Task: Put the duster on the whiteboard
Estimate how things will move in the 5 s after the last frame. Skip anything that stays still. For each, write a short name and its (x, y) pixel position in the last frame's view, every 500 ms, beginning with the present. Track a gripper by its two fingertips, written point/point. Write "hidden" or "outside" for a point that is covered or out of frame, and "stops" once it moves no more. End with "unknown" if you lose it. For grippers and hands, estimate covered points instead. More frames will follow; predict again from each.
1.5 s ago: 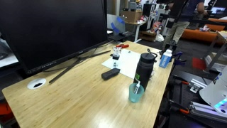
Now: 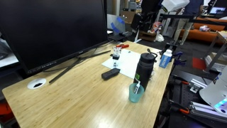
gripper: (144, 31)/(134, 36) (143, 31)/(132, 34) (134, 40)/(121, 41) (127, 52)/(114, 52) (127, 52)/(113, 51) (123, 60)/(110, 58) (119, 63)/(107, 61) (120, 67)/(109, 64) (122, 71)/(111, 69) (124, 72)/(113, 71) (121, 70)/(110, 68)

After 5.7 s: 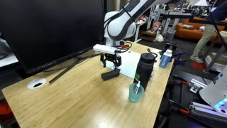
black duster: (110, 75) (110, 75) (111, 75) (111, 75) (112, 76) (111, 73) (109, 67) (107, 60) (112, 54) (118, 49) (127, 45)
gripper: (116, 70)/(105, 67) (117, 74)/(107, 70) (118, 75)/(109, 72) (118, 75)/(109, 72) (116, 76)/(111, 74) (114, 75)/(109, 73) (110, 71)/(105, 69) (109, 61)/(104, 59) (117, 52)/(111, 50) (123, 48)/(117, 46) (130, 46)/(125, 44)

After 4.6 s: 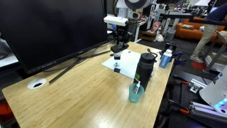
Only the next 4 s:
black duster: (120, 48) (128, 44) (135, 43) (138, 44) (138, 44) (135, 48) (133, 52) (132, 56) (131, 60)
gripper: (123, 48)/(118, 46) (132, 45)/(127, 43) (141, 43)/(136, 42) (141, 44)/(136, 43) (141, 44)/(136, 43) (139, 48)/(135, 46) (134, 52)/(132, 50) (132, 57)/(131, 55) (132, 58)/(130, 55)

